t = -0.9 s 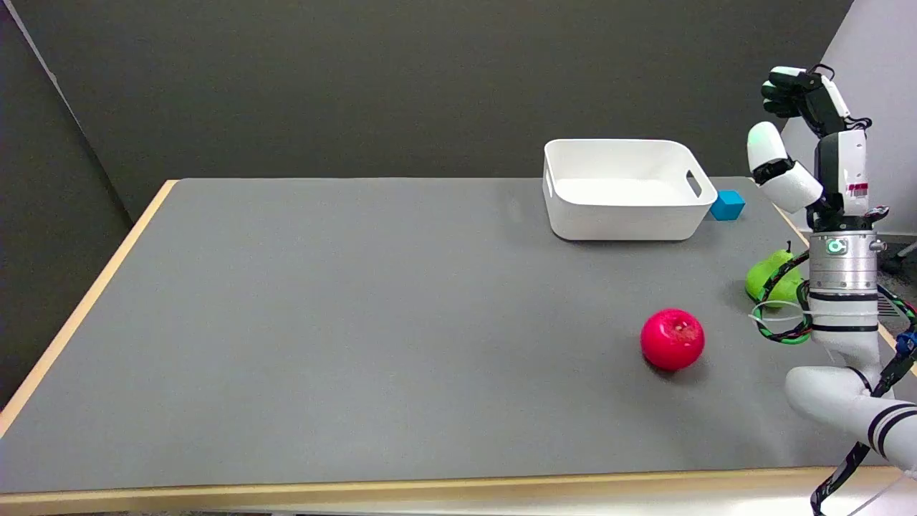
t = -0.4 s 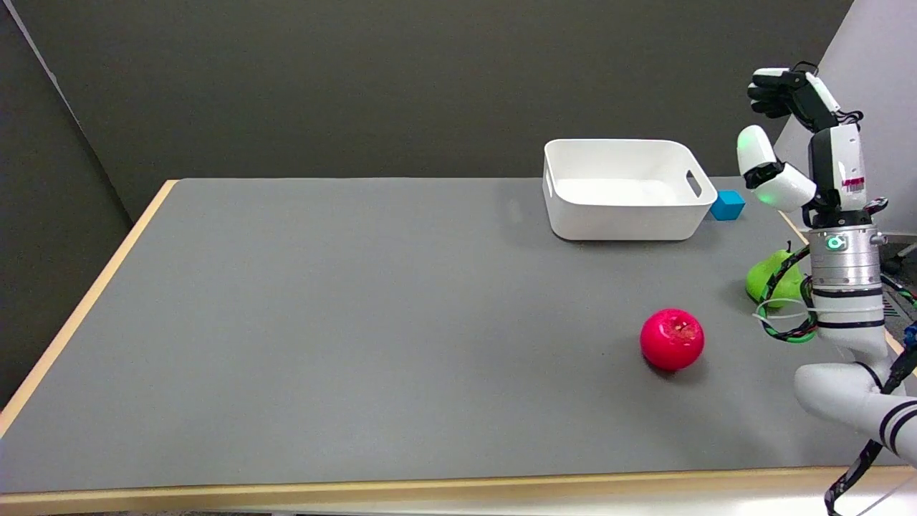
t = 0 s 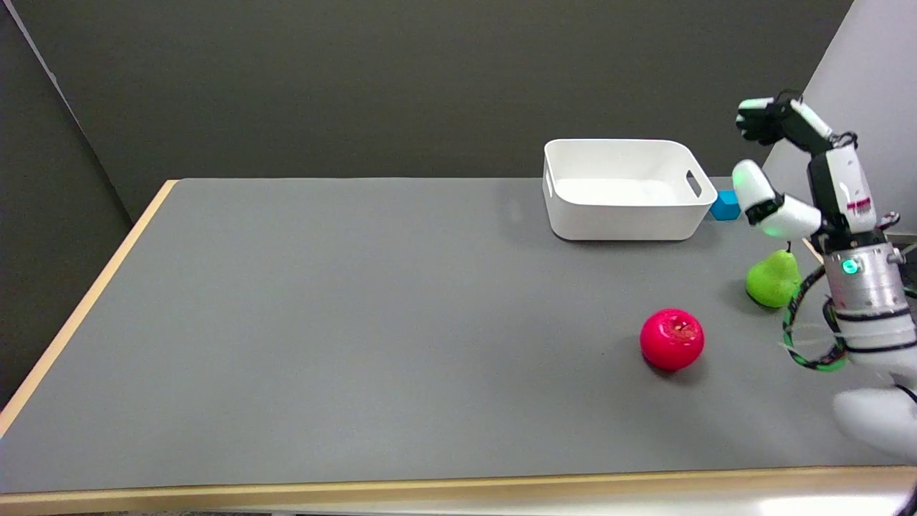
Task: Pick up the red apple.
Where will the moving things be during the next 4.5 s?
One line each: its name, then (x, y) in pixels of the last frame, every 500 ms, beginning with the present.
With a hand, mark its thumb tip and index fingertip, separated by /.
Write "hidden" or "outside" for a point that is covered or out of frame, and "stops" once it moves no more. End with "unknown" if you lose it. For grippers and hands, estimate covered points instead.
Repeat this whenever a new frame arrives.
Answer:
white five-fingered robot hand: (742, 165)/(741, 107) (730, 255)/(717, 190) (710, 310)/(693, 245) (688, 334)/(669, 270) (676, 335)/(662, 280) (672, 341)/(661, 288) (662, 347)/(651, 294) (652, 348)/(640, 295) (638, 354)/(633, 314) (626, 351)/(640, 304)

